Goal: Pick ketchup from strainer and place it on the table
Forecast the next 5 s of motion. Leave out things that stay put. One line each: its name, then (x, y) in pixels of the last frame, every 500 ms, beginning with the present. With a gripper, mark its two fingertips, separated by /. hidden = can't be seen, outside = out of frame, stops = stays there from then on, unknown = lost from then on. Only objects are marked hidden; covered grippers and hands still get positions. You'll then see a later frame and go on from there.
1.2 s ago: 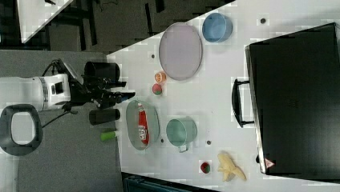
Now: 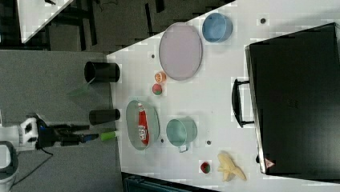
red ketchup bottle: (143, 125) (143, 125) (143, 125) (143, 125) (143, 125) (142, 125) (130, 123) (117, 122) (125, 109) (139, 93) (153, 78)
black robot gripper: (99, 136)/(89, 127) (115, 138)/(108, 133) (132, 141)/(126, 139) (142, 139)/(139, 139) (146, 136)/(143, 135) (148, 134)/(145, 133) (137, 133)/(133, 132) (126, 133)/(121, 132) (135, 121)/(130, 120) (149, 107)/(144, 105) (164, 93)/(157, 90)

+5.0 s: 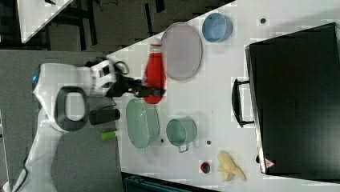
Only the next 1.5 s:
red ketchup bottle: (155, 76) (187, 77) (200, 90) (209, 99)
black robot gripper: (165, 92)/(158, 89) (196, 95)/(190, 93) (202, 105)/(197, 102) (206, 111)/(202, 109)

